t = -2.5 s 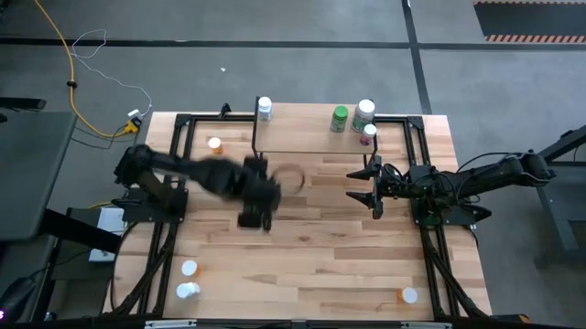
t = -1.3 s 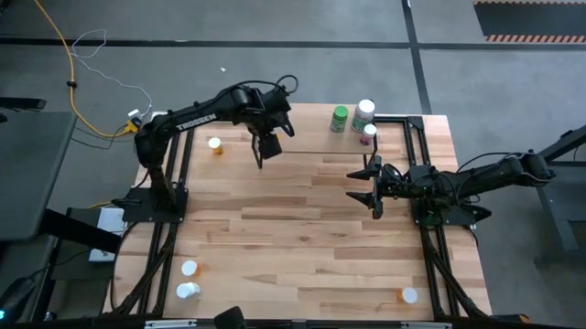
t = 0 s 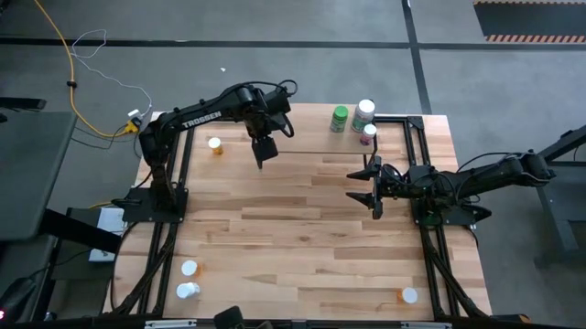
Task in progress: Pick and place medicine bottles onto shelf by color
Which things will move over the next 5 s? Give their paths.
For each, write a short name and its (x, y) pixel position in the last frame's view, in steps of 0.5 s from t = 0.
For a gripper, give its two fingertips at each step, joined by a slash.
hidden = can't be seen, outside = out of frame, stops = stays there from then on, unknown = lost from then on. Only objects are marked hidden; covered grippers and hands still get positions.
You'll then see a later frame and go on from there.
robot's left gripper: (264, 137)/(267, 147) (263, 134)/(267, 146) (262, 133)/(267, 148) (261, 129)/(266, 145) (256, 119)/(263, 136) (266, 136)/(272, 158) (255, 178)/(258, 198) stops
robot's right gripper: (346, 193)/(346, 177) (346, 193)/(346, 177) (346, 193)/(346, 177) (345, 193)/(346, 177) (345, 193)/(346, 177) (345, 193)/(346, 177) (345, 193)/(346, 177) (345, 190)/(346, 175) (379, 177)/(392, 171) (391, 185)/(405, 178) (395, 182)/(406, 172)

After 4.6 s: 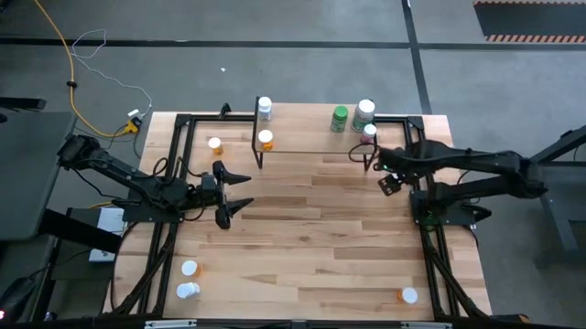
orange pill bottle with white cap: (396, 180) (396, 180) (396, 180) (396, 180) hidden hidden (371, 200) (351, 196) hidden hidden hidden
robot's right gripper: (393, 185)/(407, 178) (393, 182)/(403, 171) (395, 187)/(405, 176) (396, 186)/(404, 176) (397, 186)/(405, 177) (400, 189)/(407, 182) (386, 198)/(392, 190) (349, 194)/(353, 183) (313, 155)/(318, 144) (307, 144)/(313, 134) (312, 142)/(319, 131)

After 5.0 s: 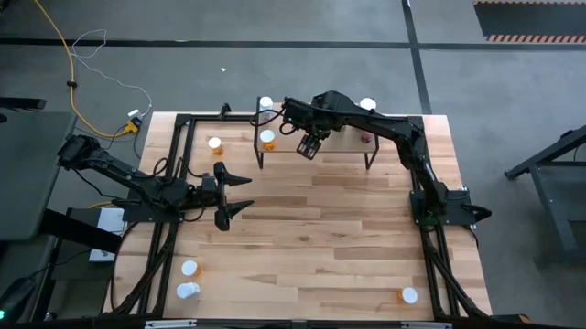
robot's right gripper: (312, 142)/(319, 131) (312, 143)/(318, 132) (312, 142)/(318, 130) (313, 140)/(320, 128) (309, 141)/(316, 128) (300, 140)/(306, 126) (302, 120)/(309, 105) (324, 144)/(331, 131) (322, 156)/(327, 143) (320, 152)/(323, 149) (320, 141)/(320, 141)

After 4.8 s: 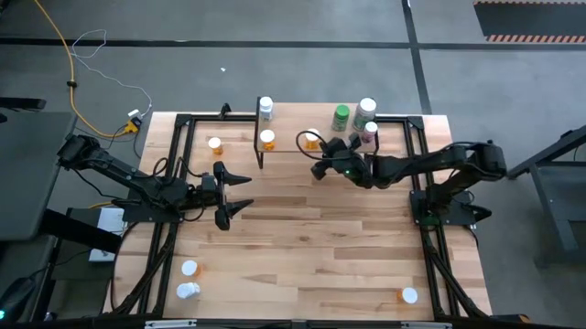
orange pill bottle with white cap: (312, 139) (309, 139) (306, 138) (302, 138) (298, 137) (293, 137) (284, 135) (278, 132) stops
robot's right gripper: (319, 144)/(319, 144) (319, 139)/(319, 139) (313, 134)/(313, 134) (324, 131)/(324, 131) (311, 143)/(311, 143) (300, 140)/(300, 140) (292, 137)/(292, 137) (286, 135)/(286, 135) (286, 130)/(286, 130) (280, 126)/(280, 126) (287, 136)/(287, 136)

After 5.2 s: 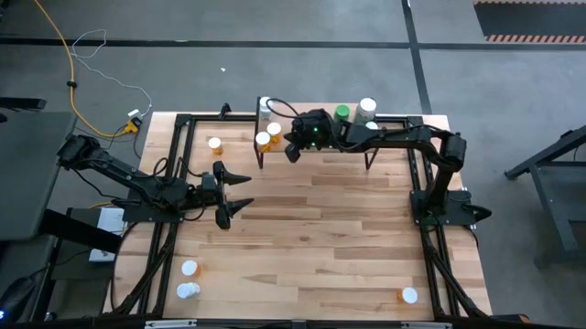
robot's left gripper: (251, 179)/(254, 198) (251, 179)/(254, 198) (251, 179)/(254, 198) (251, 179)/(254, 198) (251, 178)/(253, 198) (251, 178)/(254, 198) (251, 179)/(254, 199) (251, 179)/(254, 199) (257, 201)/(255, 222) (208, 253)/(209, 275) (186, 277)/(191, 297)
robot's right gripper: (285, 137)/(285, 137) (281, 134)/(281, 134) (276, 133)/(276, 133) (274, 129)/(274, 129) (272, 132)/(272, 132) (285, 124)/(285, 124) (324, 155)/(324, 155) (337, 172)/(337, 172) stops

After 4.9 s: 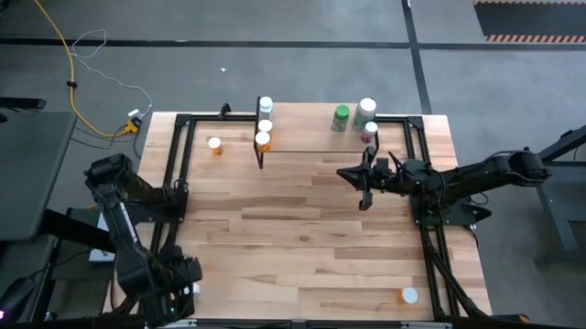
white medicine bottle: (188, 290) (188, 290) hidden hidden hidden hidden (298, 126) (303, 114) (290, 115) (288, 121) (285, 120)
robot's left gripper: (189, 275)/(193, 296) (183, 279)/(188, 299) (184, 283)/(189, 303) (188, 286)/(191, 299) (188, 287)/(190, 299) (233, 229)/(234, 242) (288, 133)/(294, 143) (297, 112)/(306, 118) (284, 110)/(294, 112) (282, 116)/(292, 119) (280, 113)/(290, 116)

